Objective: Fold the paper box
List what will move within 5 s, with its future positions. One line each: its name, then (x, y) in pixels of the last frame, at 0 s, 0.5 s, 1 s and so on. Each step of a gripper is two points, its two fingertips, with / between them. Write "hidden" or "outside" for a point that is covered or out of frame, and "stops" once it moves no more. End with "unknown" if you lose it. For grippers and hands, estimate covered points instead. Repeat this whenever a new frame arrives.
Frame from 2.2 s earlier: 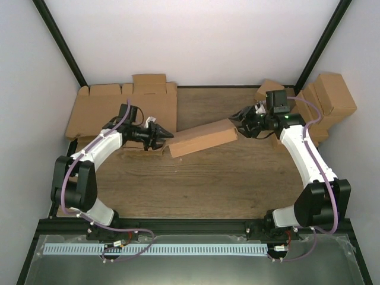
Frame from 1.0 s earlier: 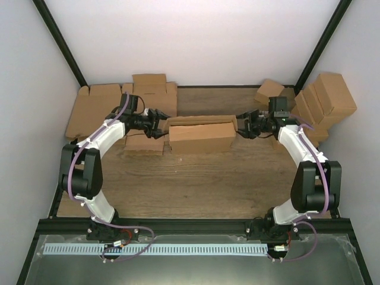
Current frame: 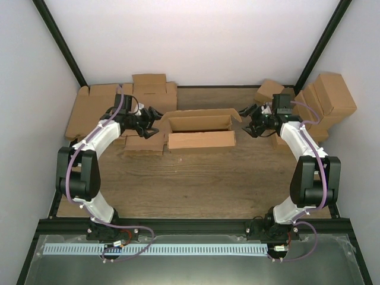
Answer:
brown cardboard mailer box: (201, 133) (203, 134) (201, 157) (201, 168) (202, 170) (201, 170) (204, 165) (204, 164) (204, 164) (204, 162) (204, 157)
robot's left gripper: (158, 130)/(165, 116) (165, 133)/(170, 123) (166, 152)/(170, 146) (156, 158)/(164, 151) (168, 171)/(175, 167) (169, 172)/(174, 170) (174, 159)/(178, 157) (167, 150)/(175, 148) (166, 151)/(174, 150) stops
robot's right gripper: (237, 113)/(243, 127) (234, 119)/(240, 131) (233, 146)/(240, 157) (239, 149)/(247, 159) (226, 170)/(234, 176) (225, 171)/(231, 174) (226, 168)/(235, 172) (227, 152)/(241, 154) (189, 182)/(201, 166) (188, 192)/(200, 173) (192, 178)/(198, 169)

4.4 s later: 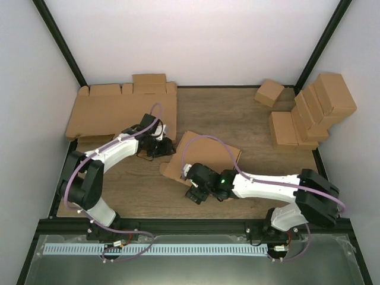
brown cardboard mailer box: (204, 163) (204, 159) (204, 154) (202, 152) (200, 152) (199, 154) (198, 156) (198, 155) (198, 154) (199, 152) (206, 138)
robot's left gripper: (167, 153)/(175, 151) (165, 152)/(172, 149) (160, 140)/(167, 138) (148, 133)/(156, 130) (137, 164)/(143, 160) (143, 178)/(147, 174) (145, 179)/(150, 175) (152, 182)/(156, 178) (157, 184)/(161, 181) (160, 182)/(164, 179) (175, 174)/(178, 172)
robot's right gripper: (189, 193)/(200, 174) (191, 185)/(199, 169) (194, 173)/(196, 170) (195, 166)/(195, 165) (193, 169)/(194, 167) (187, 175)/(197, 161) (188, 145)/(202, 131) (208, 133)/(215, 132) (208, 134)/(215, 133) (209, 132)/(213, 131) (213, 133)/(215, 133)

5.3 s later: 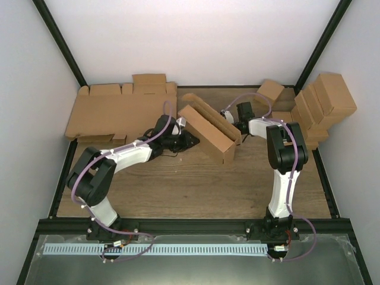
brown cardboard mailer box: (210, 131) (212, 138) (205, 147) (202, 150) stops
robot's left gripper: (197, 142)/(199, 141) (198, 147)/(200, 146) (196, 164)/(199, 163) (189, 163)/(191, 162) (186, 166)/(189, 165) (186, 166)/(189, 165) (186, 166)/(189, 166) (186, 165)/(189, 164) (189, 158)/(192, 158) (181, 150)/(186, 149) (174, 135)/(184, 132)
robot's right gripper: (211, 134)/(214, 134) (204, 144)/(208, 143) (204, 149)/(210, 147) (207, 138)/(215, 136) (213, 119)/(224, 116) (202, 115)/(219, 109) (207, 114)/(226, 107) (197, 140)/(215, 133) (199, 150)/(214, 143) stops

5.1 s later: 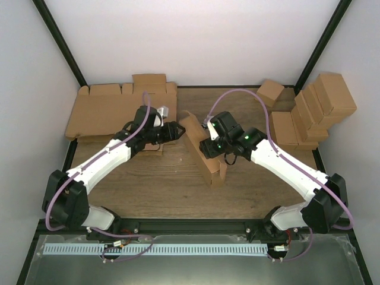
brown cardboard mailer box: (203, 150) (204, 150) (205, 150) (207, 151) (209, 152) (209, 155) stops
robot's left gripper: (174, 133)/(185, 130) (180, 133)/(189, 130) (180, 132)/(189, 130) (167, 119)/(180, 116) (156, 107)/(170, 108) (160, 104)/(172, 109) (171, 113)/(179, 118) (171, 118)/(178, 124) (179, 115)/(185, 122) (188, 119)/(190, 121) (190, 120)/(190, 121)
robot's right gripper: (200, 148)/(214, 142) (195, 150)/(213, 141) (200, 155)/(216, 146) (205, 154)/(218, 147) (207, 156)/(220, 148) (206, 160)/(218, 152) (206, 161)/(218, 153) (204, 158)/(220, 148) stops

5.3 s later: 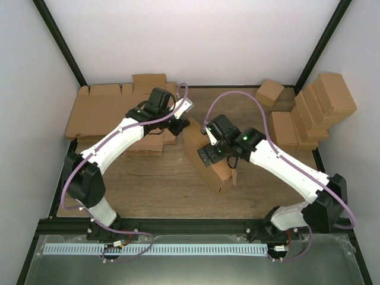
brown cardboard mailer box: (210, 156) (214, 155) (216, 154) (217, 153) (217, 153) (216, 153) stops
robot's right gripper: (200, 156)/(220, 144) (202, 151)/(223, 140) (205, 148)/(227, 138) (209, 133)/(229, 125) (214, 146)/(214, 146) (218, 145)/(218, 145) (217, 146)/(217, 146) stops

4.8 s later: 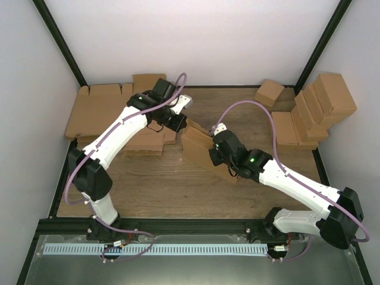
robot's left gripper: (184, 126)/(185, 126) (182, 128)/(182, 128) (181, 134)/(182, 134) (179, 128)/(186, 132) (159, 122)/(180, 129) (164, 126)/(183, 133) (169, 129)/(187, 137) (174, 132)/(190, 139) (175, 132)/(192, 139) (179, 133)/(195, 141) (179, 134)/(195, 142)
robot's right gripper: (215, 145)/(215, 145) (214, 145)/(214, 145) (209, 148)/(214, 146) (211, 150)/(232, 144) (227, 159)/(249, 158) (235, 169)/(252, 170) (239, 165)/(255, 168) (241, 159)/(256, 162) (244, 156)/(249, 158) (242, 158)/(242, 158) (236, 159)/(237, 159)

